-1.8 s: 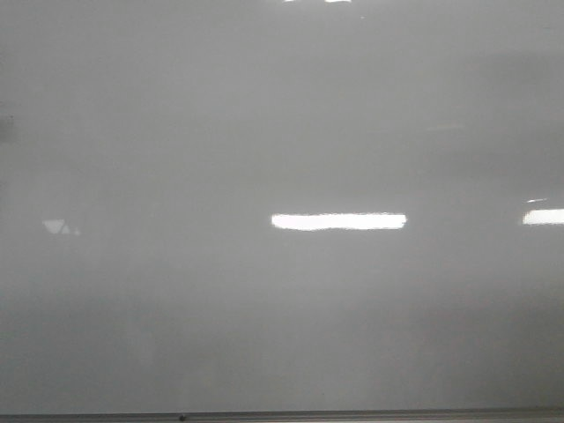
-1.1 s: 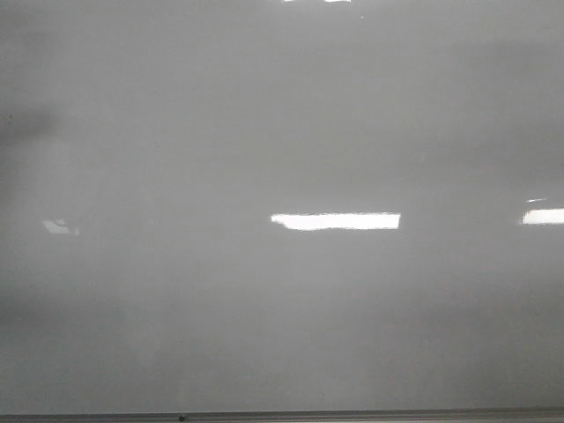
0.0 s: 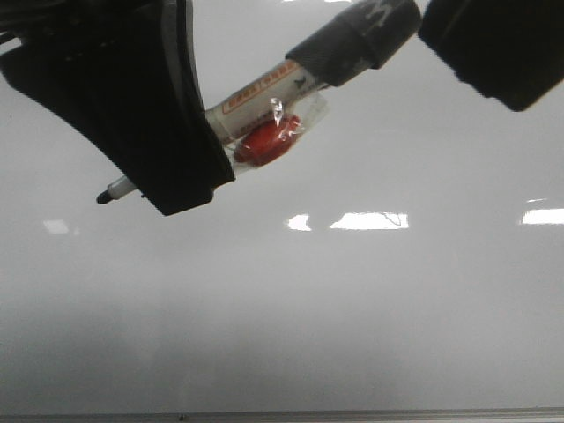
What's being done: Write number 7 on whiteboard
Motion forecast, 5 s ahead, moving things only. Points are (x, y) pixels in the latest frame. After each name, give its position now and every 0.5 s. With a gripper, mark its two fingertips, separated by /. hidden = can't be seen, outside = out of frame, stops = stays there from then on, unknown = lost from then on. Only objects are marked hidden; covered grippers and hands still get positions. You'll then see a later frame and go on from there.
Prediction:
whiteboard marker with taped red piece: (260, 104) (265, 101) (273, 101) (290, 90) (316, 49) (342, 9) (375, 8) (411, 19) (413, 43) (383, 50) (357, 38)
left gripper: (189, 207)/(214, 181) (194, 206)/(220, 179) (201, 206)/(228, 178) (205, 206)/(233, 177) outside outside outside outside outside outside (293, 104)/(304, 63)
right gripper: (502, 101)/(432, 40) (371, 99)/(318, 34) (360, 88)/(311, 43) (366, 92)/(316, 48) outside outside outside (465, 23)/(451, 9) (468, 36)/(446, 14) (480, 29)/(441, 4) (495, 9)/(459, 1)

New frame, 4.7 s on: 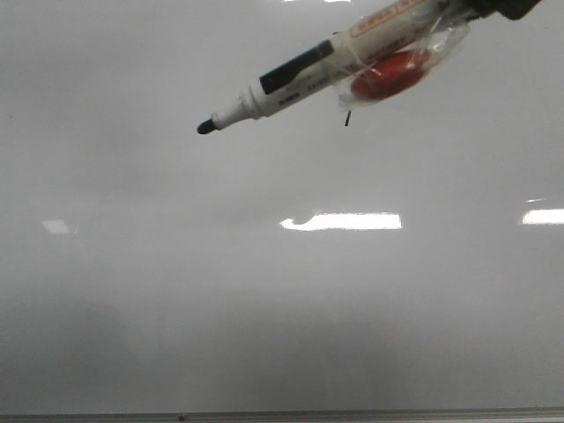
whiteboard marker with taped red piece: (368, 47) (350, 33) (340, 35) (267, 41) (24, 57) hidden hidden hidden hidden hidden hidden
left gripper: outside (293, 104)/(304, 64) (295, 105)/(288, 88) (233, 101)/(218, 99) (2, 85)/(9, 69) outside outside outside outside outside outside
right gripper: (507, 16)/(471, 2) (486, 4)/(451, 0) outside outside outside outside outside outside outside outside outside

